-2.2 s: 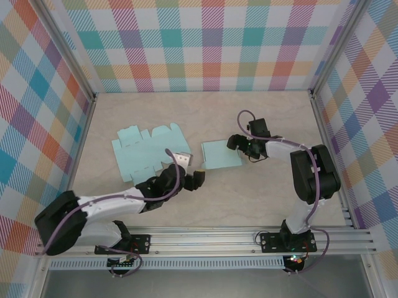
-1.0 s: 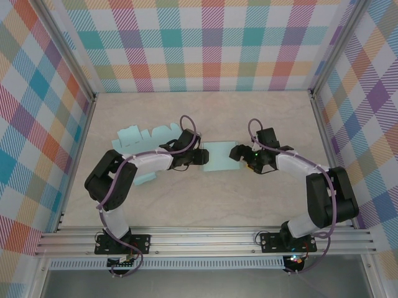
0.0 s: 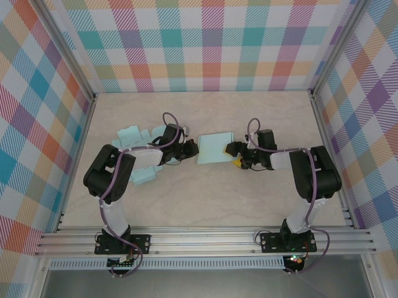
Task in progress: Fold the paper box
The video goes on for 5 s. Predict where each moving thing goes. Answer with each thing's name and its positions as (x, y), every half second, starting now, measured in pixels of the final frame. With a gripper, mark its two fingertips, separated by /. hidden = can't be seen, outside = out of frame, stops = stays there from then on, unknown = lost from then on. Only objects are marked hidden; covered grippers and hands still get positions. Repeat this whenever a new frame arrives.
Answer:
light blue folded paper box: (215, 148) (216, 147) (220, 149) (225, 155) (225, 160) (225, 162) (222, 163) stops
robot's left gripper: (197, 150)/(197, 150) (197, 151)/(198, 150) (187, 140)/(203, 142) (205, 152)/(214, 175) (209, 154)/(215, 173) (211, 162)/(213, 171) (205, 159)/(207, 168) (208, 164)/(209, 172) (209, 163)/(210, 172) (209, 162)/(210, 171) (207, 160)/(210, 172)
robot's right gripper: (224, 151)/(230, 160) (222, 147)/(226, 151) (228, 145)/(231, 152) (233, 153)/(236, 162) (233, 157)/(236, 167) (233, 158)/(236, 169) (248, 148)/(253, 160) (241, 152)/(252, 156) (238, 155)/(247, 155) (239, 155)/(242, 155) (239, 156)/(240, 156)

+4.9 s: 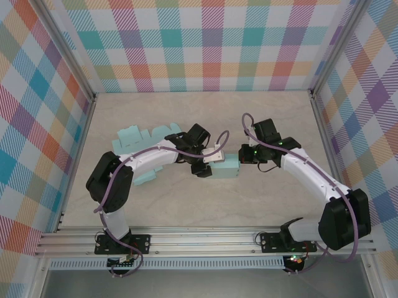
robot's left gripper: (208, 161)/(210, 172) (205, 153)/(210, 172) (192, 145)/(202, 157) (188, 151)/(196, 158) (195, 153)/(196, 154) (197, 154)/(197, 154) (192, 154)/(198, 157) (197, 157)/(197, 158) (198, 157)/(198, 157) (200, 154)/(200, 154) (196, 155)/(196, 155)
robot's right gripper: (240, 157)/(240, 157) (238, 155)/(239, 155) (238, 156)/(238, 156) (237, 157)/(237, 157) (235, 158)/(235, 158) (235, 164)/(238, 164) stops

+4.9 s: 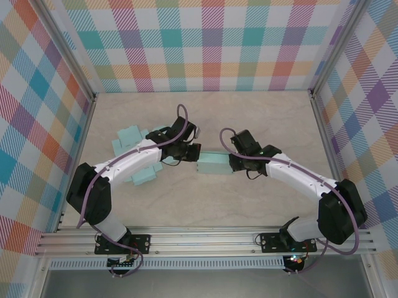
robot's left gripper: (197, 156)/(197, 156) (196, 155)/(196, 155) (196, 155)/(196, 155) (197, 155)/(197, 155) (191, 158)/(199, 160) (182, 153)/(202, 155) (187, 159)/(202, 158) (194, 159)/(201, 158) (197, 158)/(202, 157) (198, 157)/(202, 156) (190, 158)/(201, 158)
robot's right gripper: (233, 161)/(237, 160) (231, 161)/(240, 160) (232, 149)/(240, 150) (230, 150)/(236, 150) (231, 154)/(235, 155) (231, 154)/(234, 154) (230, 154)/(234, 155) (228, 159)/(239, 161) (225, 161)/(236, 165) (230, 162)/(235, 164) (231, 161)/(234, 162)

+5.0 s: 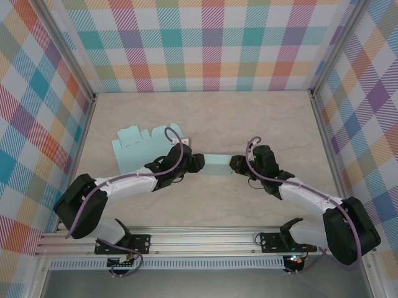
light blue folded paper box: (215, 165) (215, 165) (218, 165) (225, 154) (241, 135) (255, 132) (252, 135) stops
light blue die-cut paper box blank: (149, 151) (149, 151) (149, 151) (149, 151) (149, 151) (149, 151) (149, 151) (149, 151) (149, 151) (149, 151) (158, 147)
robot's left gripper: (190, 159)/(201, 158) (196, 151)/(208, 167) (207, 152)/(211, 168) (212, 153)/(213, 161) (229, 136)/(230, 143) (245, 128)/(246, 141) (232, 132)/(237, 152) (163, 128)/(186, 133) (103, 156)/(123, 143) (108, 165)/(125, 152) (127, 159)/(135, 152)
robot's right gripper: (231, 161)/(234, 162) (231, 162)/(234, 163) (232, 165)/(235, 166) (235, 163)/(251, 168) (261, 157)/(281, 162) (268, 158)/(288, 163) (267, 150)/(289, 154) (246, 134)/(269, 139) (227, 147)/(249, 151) (230, 148)/(252, 154) (230, 151)/(252, 155)

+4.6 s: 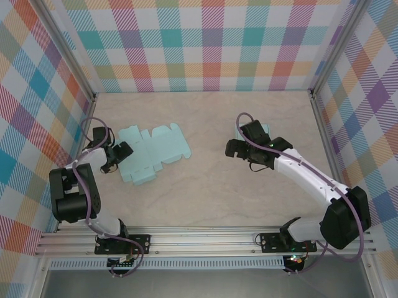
light blue die-cut paper box blank: (149, 151) (160, 146) (169, 143) (169, 143) (169, 142) (172, 140) (174, 139) (176, 138) (176, 137) (166, 122) (185, 105)
robot's left gripper: (111, 165)/(127, 152) (131, 159)/(137, 154) (165, 164)/(165, 164) (143, 163)/(157, 153) (146, 172)/(155, 164) (149, 168)/(150, 168) (153, 165)/(161, 155) (160, 168)/(168, 158) (162, 166)/(165, 163) (160, 143)/(160, 143) (165, 122)/(165, 122)
robot's right gripper: (231, 150)/(253, 154) (229, 151)/(251, 154) (227, 158)/(248, 164) (228, 163)/(248, 170) (232, 160)/(252, 167) (231, 158)/(251, 166) (229, 158)/(249, 165) (227, 157)/(247, 165) (229, 159)/(248, 166) (234, 156)/(254, 162) (235, 149)/(255, 152)

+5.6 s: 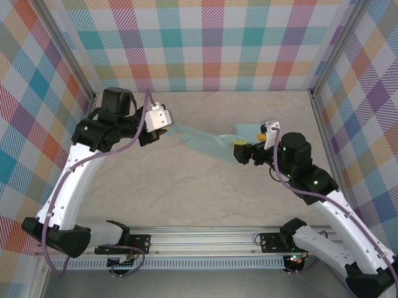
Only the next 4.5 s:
light blue die-cut paper box blank: (205, 142) (203, 147) (200, 152) (197, 158) (193, 159) (197, 158) (201, 157) (203, 155) (205, 153) (208, 153)
robot's left gripper: (168, 125)/(168, 126) (170, 129)/(170, 129) (170, 124)/(170, 124) (169, 116)/(174, 132) (180, 111)/(182, 128) (183, 121)/(183, 123) (185, 129)/(185, 129) (190, 124)/(190, 124) (196, 130)/(196, 130) (201, 130)/(201, 131)
robot's right gripper: (235, 143)/(256, 136) (229, 146)/(246, 138) (230, 148)/(231, 148) (223, 153)/(224, 152) (219, 151)/(219, 151) (218, 148)/(219, 148) (225, 150)/(232, 147) (248, 146)/(260, 149) (247, 147)/(257, 151) (234, 126)/(242, 131)

